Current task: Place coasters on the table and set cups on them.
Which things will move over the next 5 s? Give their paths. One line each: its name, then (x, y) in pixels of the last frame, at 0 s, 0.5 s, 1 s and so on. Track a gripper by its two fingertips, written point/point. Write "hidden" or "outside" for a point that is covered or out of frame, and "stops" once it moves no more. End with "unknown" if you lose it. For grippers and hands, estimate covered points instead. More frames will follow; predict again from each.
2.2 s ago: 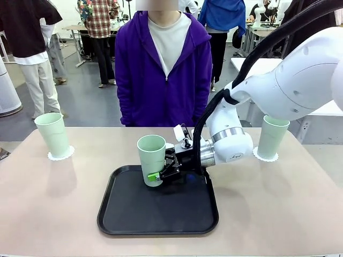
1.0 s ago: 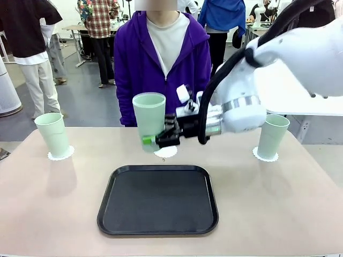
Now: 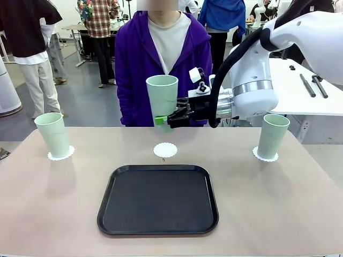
light green cup: (163, 103) (169, 106) (167, 108) (167, 113) (167, 122) (167, 127) (166, 130) (165, 132) stops
robot's right gripper: (157, 111)/(155, 121) (163, 113)/(161, 121) (161, 115)/(159, 122) (160, 117)/(159, 124) (160, 128)/(162, 137) (160, 133)/(162, 142) (159, 135)/(161, 144) (160, 136)/(162, 145) (160, 137)/(162, 147) (160, 140)/(164, 150) (163, 138)/(166, 148)

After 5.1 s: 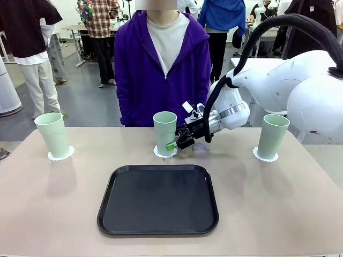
robot's right gripper: (165, 138)/(167, 147) (173, 138)/(175, 147) (191, 125)/(185, 131) (199, 112)/(184, 118) (203, 110)/(184, 115) (202, 108)/(183, 113) (202, 108)/(183, 114) (236, 117)/(212, 121) (275, 151)/(246, 150) (280, 140)/(265, 126) (308, 151)/(307, 129)

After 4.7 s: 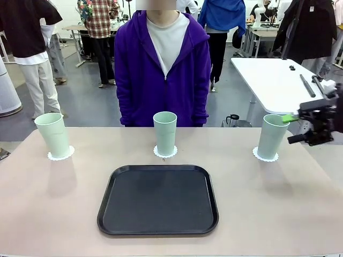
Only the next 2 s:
robot's right gripper: (288, 140)/(282, 121) (318, 158)/(317, 134) (324, 162)/(326, 138) stops

